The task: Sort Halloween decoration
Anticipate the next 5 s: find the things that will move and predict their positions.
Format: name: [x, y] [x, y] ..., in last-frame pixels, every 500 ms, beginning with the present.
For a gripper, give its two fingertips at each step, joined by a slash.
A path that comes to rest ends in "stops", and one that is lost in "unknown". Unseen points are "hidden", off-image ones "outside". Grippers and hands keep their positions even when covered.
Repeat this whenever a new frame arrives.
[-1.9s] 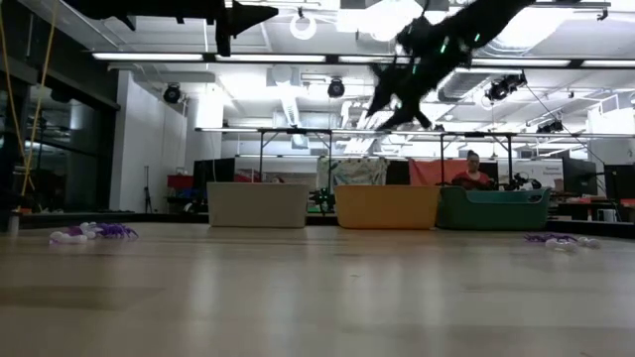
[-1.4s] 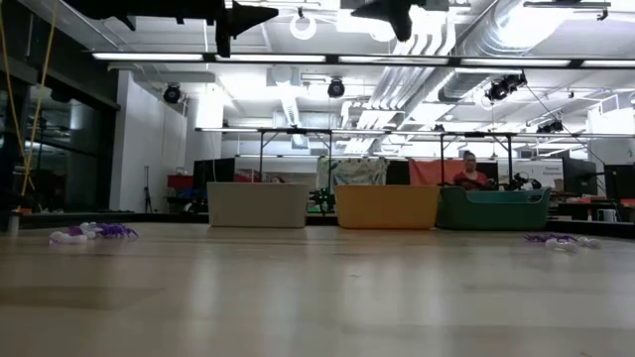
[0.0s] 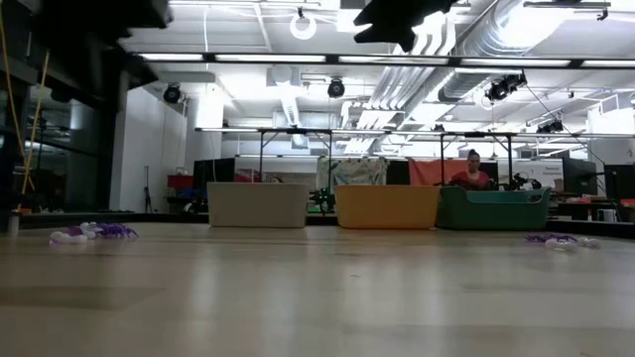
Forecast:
purple toy spider: [75, 232] [75, 232] [75, 232] [75, 232] [143, 161] [228, 73] [284, 20] [301, 33] [334, 103] [353, 146] hidden
robot's left gripper: [113, 112]/[93, 99] [76, 193]/[54, 191] [82, 207]/[59, 207] [73, 236]/[57, 238] [53, 228]/[52, 228] [214, 79]/[214, 79] [289, 17]/[289, 17] [292, 20]/[292, 19] [330, 98]/[330, 98] [355, 166]/[355, 166] [351, 184]/[351, 184]
robot's right gripper: [355, 26]/[357, 40] [357, 31]/[359, 45] [358, 32]/[360, 47] [358, 33]/[360, 47] [358, 33]/[361, 48] [357, 31]/[359, 45] outside/[347, 16] outside/[347, 15] outside outside outside/[348, 2]

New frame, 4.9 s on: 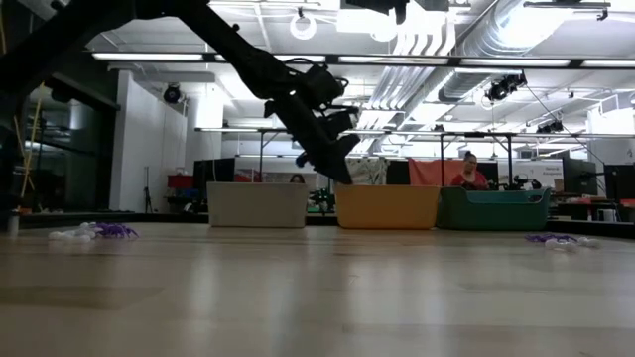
robot's left gripper: [350, 185]/[350, 185] [350, 178]/[355, 178] [304, 92]/[311, 88] [287, 47]/[290, 33] [261, 21]/[261, 5] [261, 19]/[261, 4] [260, 22]/[261, 7] [260, 25]/[262, 10] stops
robot's right gripper: outside/[348, 2] outside/[348, 3] outside/[351, 6] [346, 2]/[350, 15] outside/[348, 7] outside/[347, 7] [496, 118]/[511, 125] [569, 199]/[599, 204] [569, 234]/[606, 236] [582, 249]/[618, 251] [596, 250]/[598, 250]

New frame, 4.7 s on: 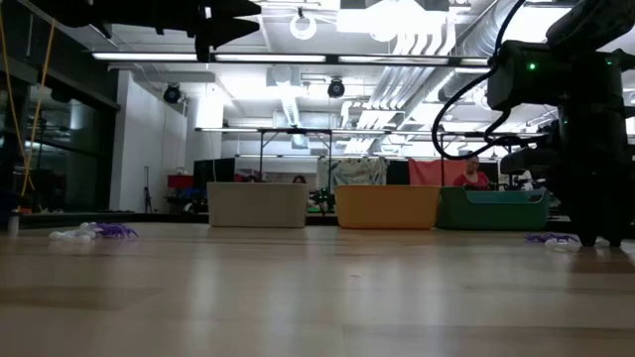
robot's left gripper: [260, 26]/[262, 12] [260, 28]/[262, 14] [259, 30]/[262, 16] [262, 20]/[261, 2] [266, 15]/outside [266, 20]/[265, 2] stops
robot's right gripper: [590, 250]/[610, 251] [596, 248]/[598, 248] [448, 140]/[449, 140] [365, 41]/[365, 42] [360, 21]/[360, 21] [360, 21]/[360, 21] [370, 69]/[370, 69] [451, 166]/[451, 166] [459, 218]/[459, 219] [457, 219]/[465, 220] [430, 160]/[446, 166]

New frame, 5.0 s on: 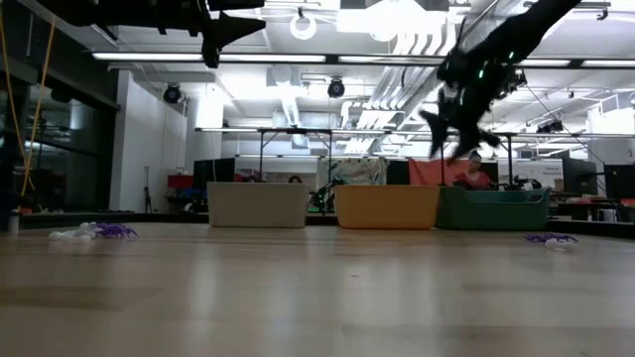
robot's left gripper: [266, 24]/[265, 6] [265, 28]/[265, 10] [265, 29]/[265, 11] [266, 24]/[265, 11] [264, 17]/[264, 17] [262, 29]/[262, 20] [157, 50]/[136, 21] [87, 181]/[51, 177] [91, 235]/[59, 241] [75, 253]/[63, 254] [79, 253]/[78, 253]
robot's right gripper: [430, 160]/[446, 166] [376, 48]/[378, 60] [367, 31]/[367, 31] [367, 12]/[367, 12] [367, 12]/[367, 12] [367, 13]/[367, 13] [368, 22]/[368, 22] [369, 34]/[369, 34] [370, 40]/[370, 40] stops

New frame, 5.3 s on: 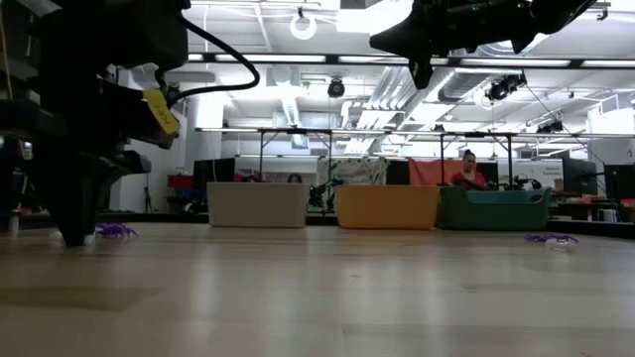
small white toy bone: [79, 239] [104, 239] hidden hidden hidden hidden hidden hidden hidden hidden hidden
robot's left gripper: [81, 253]/[81, 253] [117, 246]/[117, 246] [282, 181]/[282, 181] [306, 14]/[306, 14] outside outside [356, 68]/[356, 68] [434, 115]/[434, 115] [456, 155]/[456, 155] [445, 171]/[452, 168] [418, 116]/[429, 112]
robot's right gripper: [371, 44]/[371, 44] [371, 44]/[371, 44] [370, 41]/[370, 41] [367, 15]/[367, 15] [367, 1]/[367, 1] [367, 3]/[367, 3] outside outside outside outside outside

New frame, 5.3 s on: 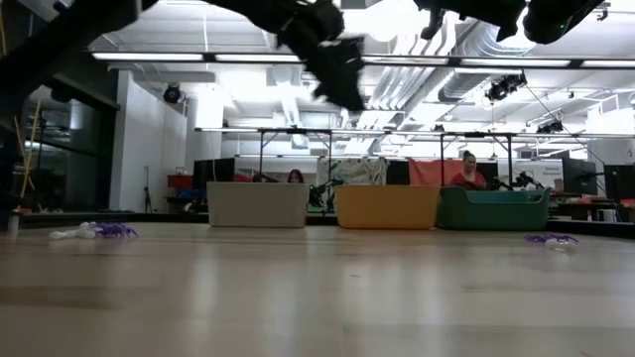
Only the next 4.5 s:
small white toy bone: [561, 245] [561, 245] [561, 245] [561, 245] [561, 245] [556, 240] [530, 217] [505, 195] [438, 132] [342, 44]
robot's left gripper: [355, 115]/[363, 112] [324, 78]/[329, 67] outside outside outside outside outside outside [270, 9]/outside [270, 9]/outside
robot's right gripper: outside outside outside [426, 93]/[433, 104] [539, 172]/[572, 186] [547, 232]/[579, 236] [556, 252]/[571, 251] [557, 231]/[557, 231] [364, 109]/[364, 109] [328, 33]/[328, 33]

